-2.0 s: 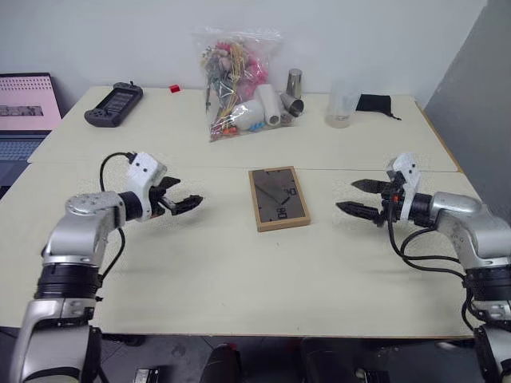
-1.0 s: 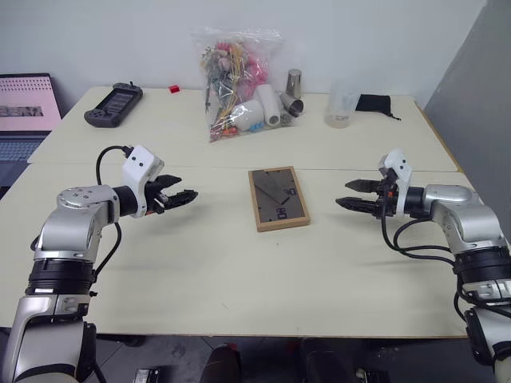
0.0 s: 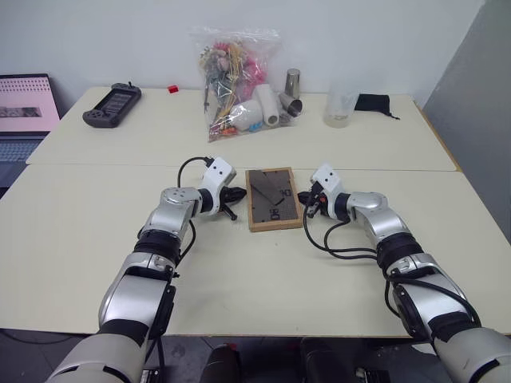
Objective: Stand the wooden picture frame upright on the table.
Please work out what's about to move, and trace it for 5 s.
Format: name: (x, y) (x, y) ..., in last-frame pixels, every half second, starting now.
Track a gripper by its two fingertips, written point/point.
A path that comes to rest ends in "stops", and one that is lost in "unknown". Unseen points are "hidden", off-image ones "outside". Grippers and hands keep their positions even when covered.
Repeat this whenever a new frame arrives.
wooden picture frame: (274, 199) (272, 214) (278, 225) (284, 227) (284, 227) (284, 227) (276, 228) (268, 230) (266, 231) (264, 223) (261, 210)
left gripper: (247, 192)/(245, 191) (244, 216)/(242, 214) (244, 242)/(243, 240) (253, 254)/(252, 252) (227, 223)/(225, 222) (244, 231)/(242, 233) (257, 234)/(253, 236) (263, 236)/(257, 240) (260, 244)/(256, 247) (259, 241)/(255, 243) (256, 229)/(253, 231)
right gripper: (297, 196)/(299, 195) (300, 212)/(301, 210) (310, 222)/(311, 220) (313, 216)/(315, 215) (327, 213)/(328, 211) (326, 216)/(327, 215) (306, 221)/(307, 220) (292, 222)/(294, 220) (290, 221)/(291, 219) (289, 216)/(292, 209) (286, 210)/(293, 194)

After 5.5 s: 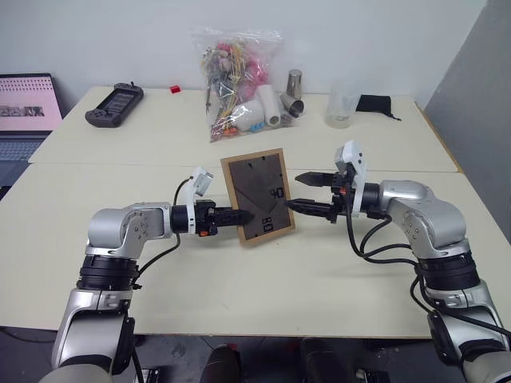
wooden picture frame: (258, 196) (263, 204) (265, 211) (272, 216) (282, 216) (284, 224) (285, 225) (287, 188) (278, 170) stops
left gripper: (254, 216)/(251, 219) (258, 224)/(255, 226) (259, 230)/(256, 232) (263, 234)/(259, 236) (270, 231)/(266, 234) (271, 237)/(266, 240) (268, 229)/(263, 233) (232, 202)/(218, 196) (236, 210)/(213, 188) stops
right gripper: (284, 203)/(295, 179) (265, 214)/(274, 183) (274, 224)/(285, 191) (315, 213)/(323, 185) (306, 208)/(303, 180) (300, 208)/(291, 190) (299, 205)/(295, 199) (304, 194)/(303, 176) (277, 197)/(287, 189) (273, 199)/(283, 192) (279, 211)/(293, 198)

